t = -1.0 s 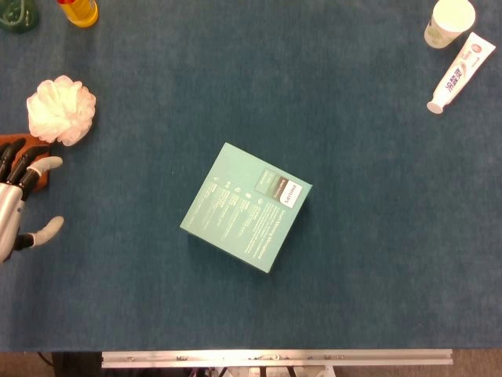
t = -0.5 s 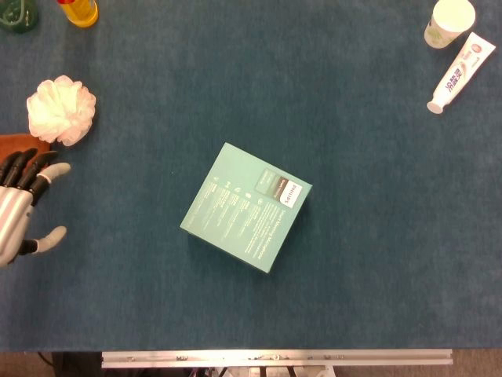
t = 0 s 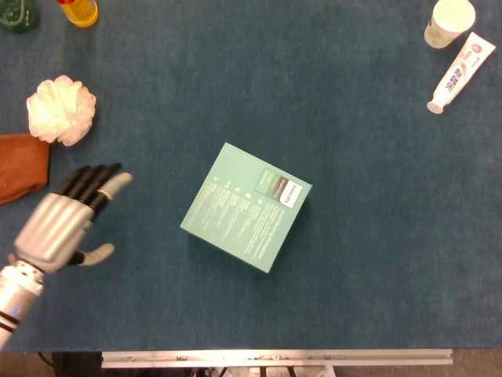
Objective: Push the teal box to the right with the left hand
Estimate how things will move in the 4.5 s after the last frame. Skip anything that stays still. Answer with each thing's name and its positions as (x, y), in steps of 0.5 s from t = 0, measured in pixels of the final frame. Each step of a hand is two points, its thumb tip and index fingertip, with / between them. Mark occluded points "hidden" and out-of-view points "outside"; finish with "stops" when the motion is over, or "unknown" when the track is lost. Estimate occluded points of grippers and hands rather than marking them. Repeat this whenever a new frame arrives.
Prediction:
teal Philips box: (246, 208) (246, 208) (248, 207) (256, 203) (257, 199) (260, 197) (267, 192) stops
left robot hand: (112, 247)/(129, 176) (164, 255)/(195, 193) (192, 246)/(222, 183) (202, 229)/(226, 165) (192, 225)/(216, 159) (210, 224)/(233, 157) (212, 220)/(235, 152) (213, 222)/(236, 155) (198, 218)/(220, 150) (134, 210)/(141, 138)

